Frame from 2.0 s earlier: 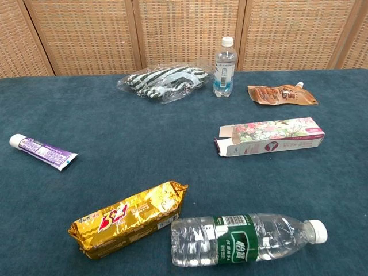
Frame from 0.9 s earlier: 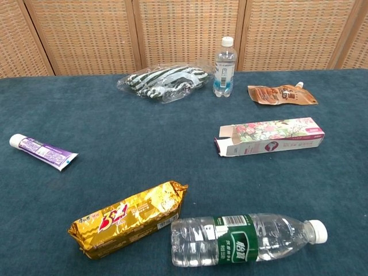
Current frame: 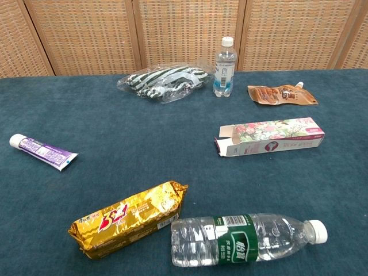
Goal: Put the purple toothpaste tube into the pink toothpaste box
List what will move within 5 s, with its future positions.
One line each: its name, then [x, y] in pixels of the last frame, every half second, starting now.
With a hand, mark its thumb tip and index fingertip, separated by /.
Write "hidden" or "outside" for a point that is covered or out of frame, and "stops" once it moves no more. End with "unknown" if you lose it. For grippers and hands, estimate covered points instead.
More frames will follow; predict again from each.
purple toothpaste tube: [43, 152] [43, 152] [43, 152] [43, 152] [43, 152] [39, 156] [45, 136] [31, 105] [28, 91] [31, 91] [32, 94]
left robot hand: outside outside [0, 138]/[17, 115] [6, 151]/[29, 130] [20, 156]/[40, 137] [22, 162]/[29, 146] [26, 140]/[29, 125] [10, 111]/[10, 93] [4, 96]/[3, 77] [7, 95]/[5, 75] [8, 97]/[7, 78]
right robot hand: outside outside outside outside outside outside outside outside [351, 135]/[329, 75] [309, 153]/[271, 102] [285, 158]/[253, 116]

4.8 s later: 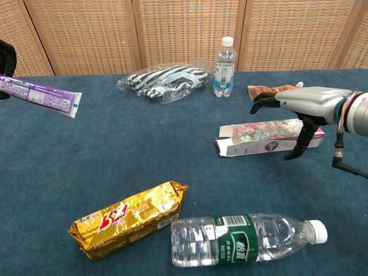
purple toothpaste tube: [32, 93] [32, 95] [32, 96] [36, 92] [57, 78] [90, 66] [119, 79] [127, 85] [131, 83] [141, 81] [149, 86]
pink floral toothpaste box: [271, 137] [274, 139] [278, 142] [279, 142] [262, 126] [246, 117] [239, 117] [237, 116] [237, 116] [235, 115] [234, 116]
left robot hand: [9, 97]/[7, 77] [8, 99]/[7, 79] [9, 100]/[7, 81] [14, 96]/[12, 77] [35, 82]/[33, 60] [70, 72]/[67, 46] [99, 85]/[96, 60] [107, 91]/[105, 66] [113, 89]/[109, 64] [123, 87]/[119, 61] [129, 92]/[125, 67]
right robot hand: [286, 158]/[251, 113] [283, 157]/[256, 121] [280, 156]/[262, 128] [273, 152]/[263, 126] [256, 138]/[249, 109] [241, 129]/[236, 98] [233, 127]/[230, 95] [231, 126]/[228, 93] [231, 125]/[227, 92] stops

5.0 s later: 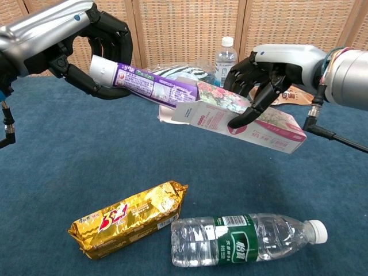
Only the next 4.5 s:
purple toothpaste tube: [149, 86] [165, 82] [184, 70] hidden hidden hidden hidden hidden hidden hidden
pink floral toothpaste box: [234, 116] [232, 108] [234, 92] [238, 75] [258, 70] [297, 84] [346, 123] [367, 157] [360, 175] [358, 178]
left robot hand: [129, 92]/[125, 67] [146, 90]/[141, 64] [165, 77]/[163, 48] [170, 61]/[186, 23] [148, 46]/[165, 8] [94, 53]/[113, 1] [39, 76]/[63, 2] outside outside outside
right robot hand: [229, 125]/[225, 91] [226, 117]/[224, 84] [226, 95]/[226, 64] [228, 73]/[229, 47] [247, 65]/[249, 40] [286, 83]/[287, 57] [338, 130]/[338, 101] [363, 171]/[361, 140] [359, 187]/[347, 134] [366, 160]/[358, 91]

